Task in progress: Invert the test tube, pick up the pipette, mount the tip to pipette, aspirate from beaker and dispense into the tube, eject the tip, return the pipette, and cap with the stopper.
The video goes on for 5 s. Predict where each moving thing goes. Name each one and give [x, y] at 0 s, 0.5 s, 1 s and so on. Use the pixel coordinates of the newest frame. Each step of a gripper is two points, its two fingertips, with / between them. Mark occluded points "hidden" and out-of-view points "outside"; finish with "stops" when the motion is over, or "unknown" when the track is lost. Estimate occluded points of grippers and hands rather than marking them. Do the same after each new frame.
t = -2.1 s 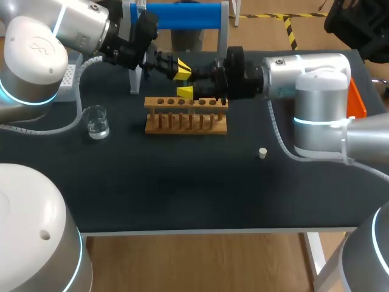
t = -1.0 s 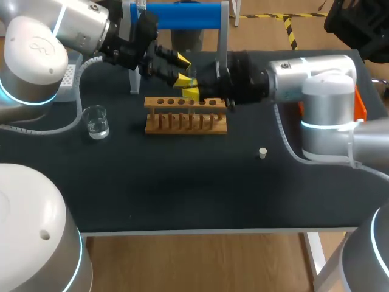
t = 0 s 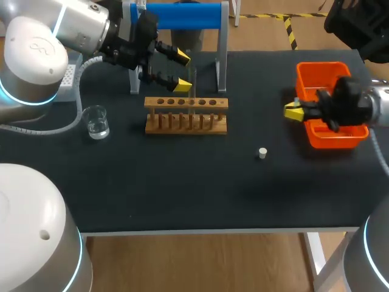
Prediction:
translucent blue pipette tip: [296, 108] [306, 114] [310, 120] stops
robot's left gripper: [190, 62]/[191, 85] [190, 62]/[191, 85] [190, 62]/[191, 85] [190, 62]/[191, 85] [190, 62]/[191, 85] [185, 58]/[188, 80] [153, 49]/[163, 70] [130, 44]/[149, 59] [123, 40]/[149, 50] [122, 33]/[151, 40] [123, 29]/[152, 35]
robot's right gripper: [282, 112]/[282, 110] [294, 119]/[293, 118] [297, 124]/[296, 123] stops

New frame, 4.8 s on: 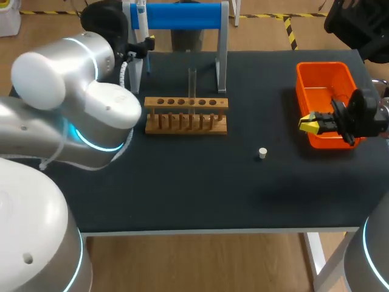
robot's left gripper: [122, 30]/[151, 37] [122, 27]/[152, 33] [125, 24]/[153, 28] [125, 21]/[154, 25] [128, 20]/[155, 24] [135, 19]/[151, 21] [134, 16]/[150, 18] stops

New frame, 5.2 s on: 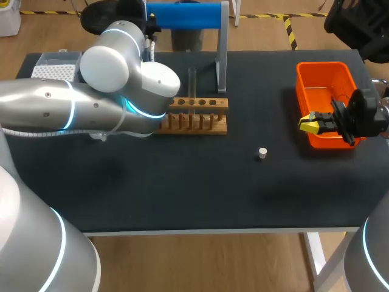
white and blue pipette: [144, 32] [144, 32] [143, 28] [142, 24] [139, 24] [133, 27] [133, 26] [142, 31] [154, 34] [177, 35] [192, 36]
robot's left gripper: [135, 14]/[150, 15] [138, 15]/[148, 16] [138, 8]/[145, 9] [141, 4]/[148, 5] [137, 5]/[145, 7] [132, 10]/[139, 12] [133, 5]/[139, 9] [145, 11]/[149, 16] [159, 14]/[161, 20] [184, 16]/[186, 23] [203, 14]/[205, 22]

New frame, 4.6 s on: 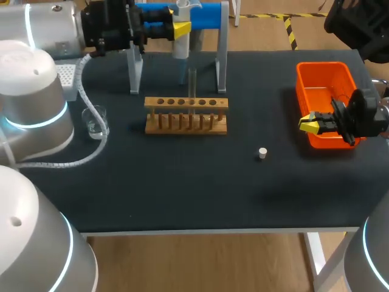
white and blue pipette: [182, 35] [195, 36] [205, 36] stops
robot's left gripper: [188, 16]/[190, 23] [205, 14]/[207, 22] [214, 12]/[216, 19] [215, 12]/[217, 18] [215, 12]/[216, 18] [218, 14]/[220, 20] [218, 12]/[219, 19] [217, 15]/[219, 22] stops

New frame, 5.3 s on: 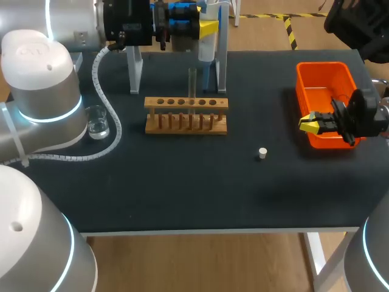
translucent blue pipette tip: [311, 121] [288, 122] [265, 122] [246, 117] [231, 113] [221, 112] [213, 112] [208, 111] [206, 111] [205, 110] [204, 107]
robot's right gripper: [298, 125]/[298, 124] [275, 127]/[275, 125] [252, 126]/[252, 124] [234, 121]/[234, 119] [219, 117]/[218, 115] [209, 115]/[208, 113] [201, 115]/[201, 113] [197, 114]/[196, 113] [194, 114]/[194, 112] stops

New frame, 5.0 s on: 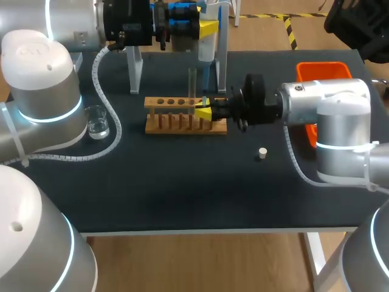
translucent blue pipette tip: [204, 107] [204, 105] [204, 104] [204, 102] [204, 102] [204, 101] [203, 100] stops
robot's right gripper: [193, 112]/[192, 110] [193, 110]/[192, 108] [193, 109]/[192, 107] [193, 106]/[192, 105] [192, 106]/[192, 104] [192, 105]/[192, 104] [192, 104]/[191, 102] [191, 102]/[191, 101] [191, 100]/[191, 98] [190, 99]/[190, 97] [190, 94]/[190, 93]

